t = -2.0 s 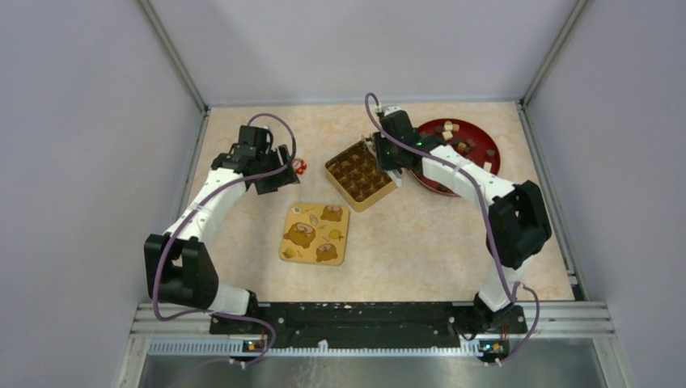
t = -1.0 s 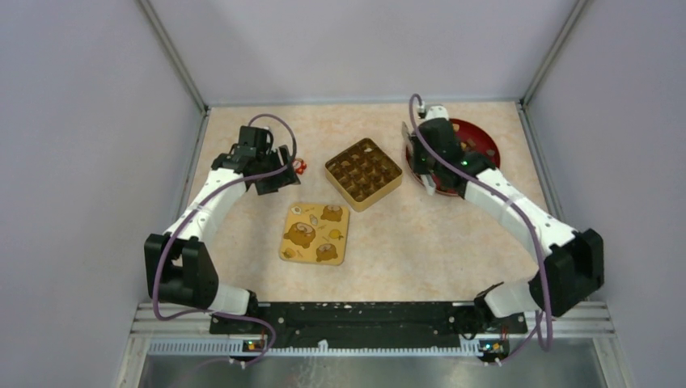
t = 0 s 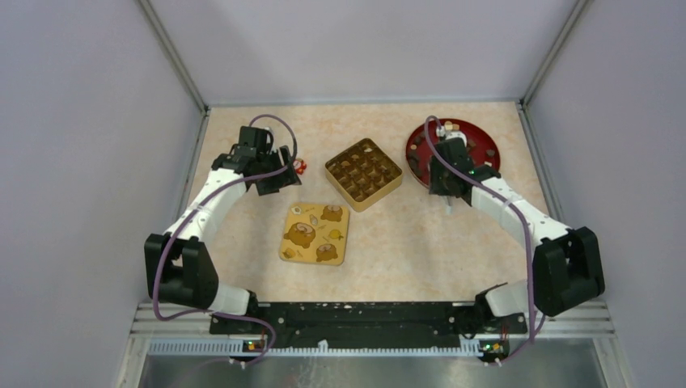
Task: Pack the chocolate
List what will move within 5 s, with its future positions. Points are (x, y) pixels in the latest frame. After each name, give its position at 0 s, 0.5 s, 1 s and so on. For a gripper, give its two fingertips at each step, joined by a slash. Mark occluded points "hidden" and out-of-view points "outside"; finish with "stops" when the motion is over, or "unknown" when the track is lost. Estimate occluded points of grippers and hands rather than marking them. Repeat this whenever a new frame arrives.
metal tongs: (438, 189) (438, 191) (436, 177) (406, 170) (398, 171) (397, 171) (401, 164) (429, 179) (433, 184) (435, 190) (440, 189)
brown chocolate piece: (431, 171) (431, 171) (426, 150) (389, 145) (382, 150) (375, 156) stops
robot's right gripper: (435, 186)/(447, 186) (435, 188)/(443, 188) (437, 180)/(446, 180) (397, 169)/(405, 167) (391, 174)/(399, 173) (388, 174)/(398, 172) (396, 165)/(401, 165) (434, 180)/(440, 180) (428, 186)/(433, 185) (430, 191)/(435, 190) (435, 191)/(440, 191)

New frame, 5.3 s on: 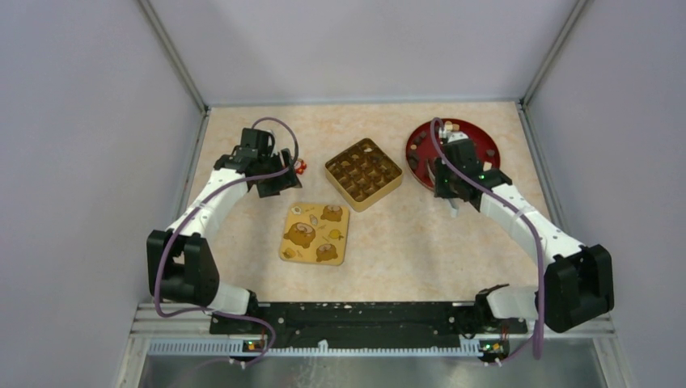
metal tongs: (443, 188) (444, 191) (442, 184) (435, 176) (406, 174) (405, 175) (410, 173) (417, 169) (431, 170) stops
dark chocolate piece: (432, 175) (432, 175) (432, 163) (424, 150) (388, 150) (388, 154) (385, 160) (382, 165) stops
robot's right gripper: (437, 189)/(445, 188) (437, 191)/(448, 190) (438, 193)/(444, 192) (437, 173)/(443, 173) (402, 178)/(408, 177) (400, 179)/(407, 178) (399, 179)/(408, 177) (418, 168)/(424, 167) (427, 172)/(438, 172) stops

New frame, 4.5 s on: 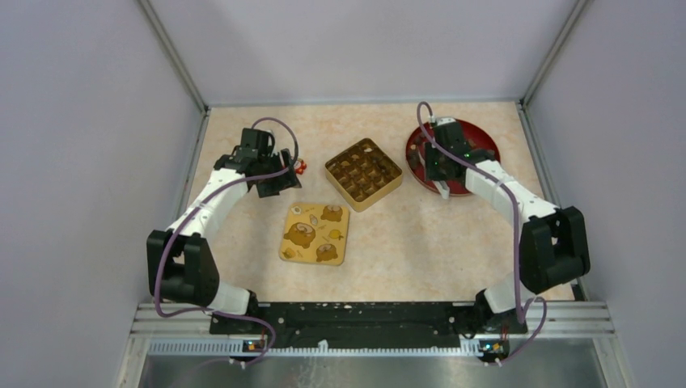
metal tongs: (432, 170) (431, 173) (432, 174) (434, 178) (435, 179) (435, 176) (439, 172) (426, 176) (413, 182) stops
dark chocolate piece: (418, 171) (418, 171) (420, 167) (423, 161) (425, 157) (427, 153) (429, 147) (410, 152) (394, 160) (392, 166) (390, 171)
robot's right gripper: (428, 173)/(438, 173) (426, 176)/(436, 175) (429, 176)/(439, 175) (430, 181)/(441, 180) (433, 181)/(440, 180) (432, 177)/(440, 176) (435, 176)/(442, 175) (413, 177)/(420, 175) (408, 185)/(415, 183) stops

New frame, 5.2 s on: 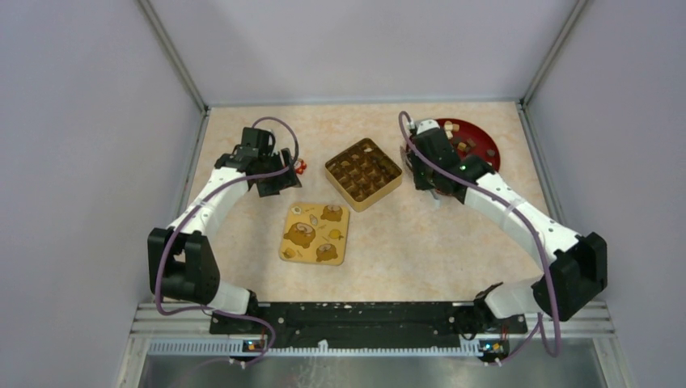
metal tongs: (421, 177) (482, 179) (490, 182) (491, 181) (490, 182) (488, 179) (452, 172) (418, 186) (404, 194) (404, 194) (426, 190)
white chocolate piece: (488, 166) hidden hidden hidden hidden (483, 162) (435, 144) (397, 164) (382, 174) (382, 178) (381, 180)
robot's right gripper: (418, 178)/(421, 177) (479, 186)/(483, 187) (484, 187)/(493, 189) (485, 186)/(496, 189) (484, 186)/(494, 189) (484, 183)/(492, 185) (440, 172)/(448, 172) (397, 196)/(405, 194) (398, 196)/(406, 194) stops

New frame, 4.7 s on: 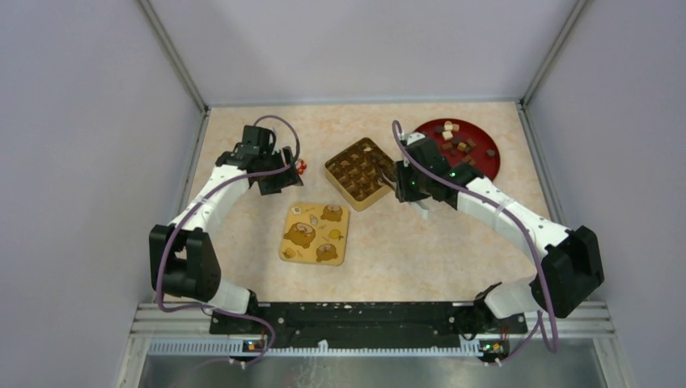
metal tongs: (404, 194) (444, 187) (476, 183) (475, 185) (476, 185) (477, 186) (479, 187) (480, 185) (471, 177) (430, 175) (403, 188)
brown rectangular chocolate: (471, 165) hidden hidden (471, 165) (471, 165) (472, 165) (474, 164) hidden (465, 148) (408, 140) (377, 157)
robot's right gripper: (398, 194)/(407, 192) (413, 184)/(418, 183) (472, 187)/(482, 189) (469, 185)/(480, 188) (469, 186)/(480, 189) (472, 186)/(484, 189) (474, 186)/(487, 190) (476, 185)/(482, 187) (476, 174)/(483, 176) (425, 176)/(431, 176) (395, 192)/(401, 191)

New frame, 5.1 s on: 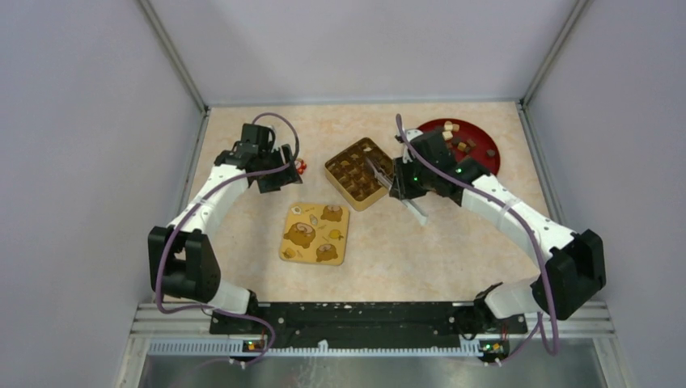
metal tongs: (397, 192) (399, 200) (401, 203) (401, 205) (401, 206) (422, 199) (458, 186) (461, 206) (460, 207) (457, 202) (457, 196)
dark round chocolate: hidden hidden hidden hidden hidden hidden (443, 187) (443, 187) (442, 185) (439, 178) (437, 174)
robot's right gripper: (392, 193)/(398, 191) (393, 202)/(399, 200) (396, 205)/(402, 204) (395, 207)/(400, 205) (393, 207)/(401, 205) (400, 198)/(402, 198) (456, 183)/(458, 183) (459, 207)/(461, 207) (458, 209)/(460, 209) (452, 198)/(454, 198) (450, 194)/(459, 194)

